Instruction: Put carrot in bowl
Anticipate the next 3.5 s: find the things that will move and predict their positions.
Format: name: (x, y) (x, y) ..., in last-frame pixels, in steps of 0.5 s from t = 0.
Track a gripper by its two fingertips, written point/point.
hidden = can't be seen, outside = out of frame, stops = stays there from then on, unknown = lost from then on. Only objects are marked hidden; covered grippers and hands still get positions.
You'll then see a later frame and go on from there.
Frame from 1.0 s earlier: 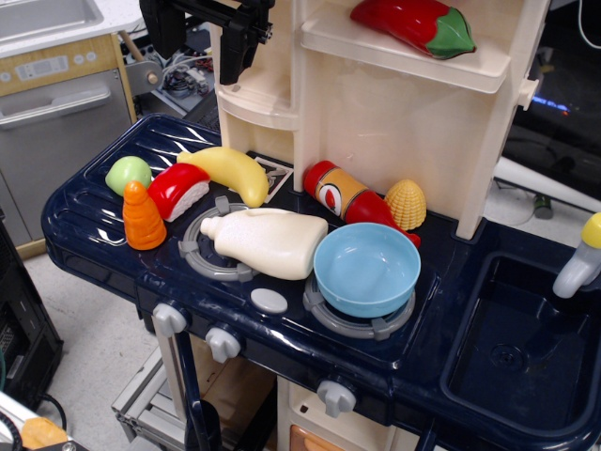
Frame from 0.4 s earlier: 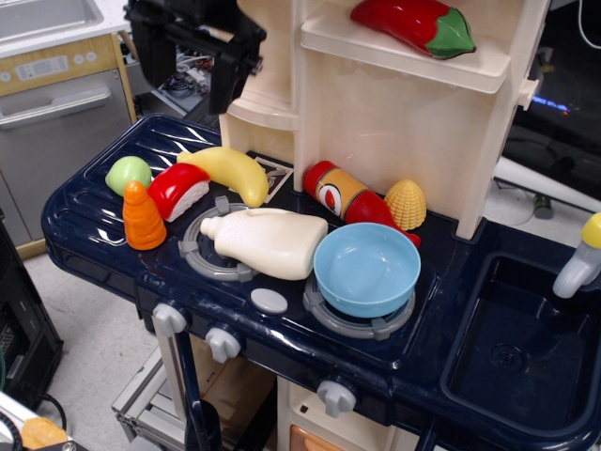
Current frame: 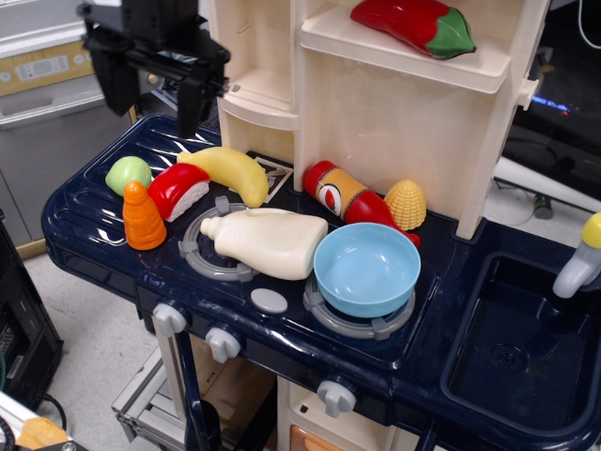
orange toy carrot: (143, 219) (143, 219) (143, 219) (143, 219) (145, 171) (255, 182) (358, 200) (357, 268)
black robot gripper: (120, 115)/(187, 138) (97, 175)/(160, 193) (104, 214)/(161, 230) (114, 221)/(152, 231) (120, 168)/(158, 177) (227, 187)/(278, 186) (334, 210)/(383, 206) (324, 219)/(395, 213)

